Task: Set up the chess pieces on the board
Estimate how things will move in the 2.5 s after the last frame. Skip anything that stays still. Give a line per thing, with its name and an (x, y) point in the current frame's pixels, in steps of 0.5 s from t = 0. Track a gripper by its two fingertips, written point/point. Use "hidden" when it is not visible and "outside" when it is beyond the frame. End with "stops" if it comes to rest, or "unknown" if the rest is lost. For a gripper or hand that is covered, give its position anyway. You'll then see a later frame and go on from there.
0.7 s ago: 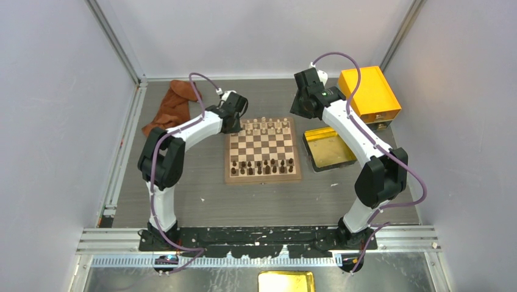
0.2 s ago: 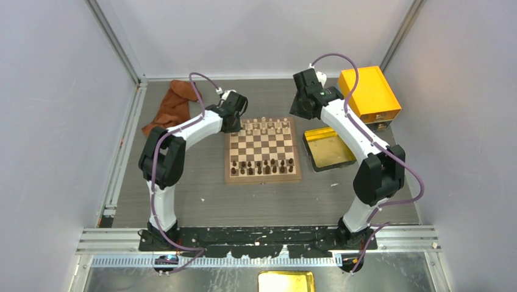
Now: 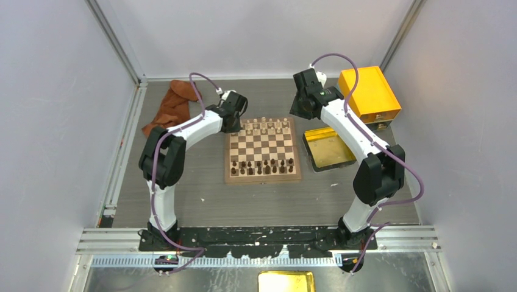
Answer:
robot's left gripper: (231, 130)/(234, 130) (231, 130)/(234, 130) (230, 132)/(234, 131) (229, 131)/(235, 130) (226, 126)/(233, 125) (197, 131)/(213, 127)
robot's right gripper: (295, 113)/(300, 114) (295, 112)/(300, 114) (295, 112)/(300, 114) (295, 112)/(300, 114) (296, 115)/(301, 117) (307, 128)/(313, 130)

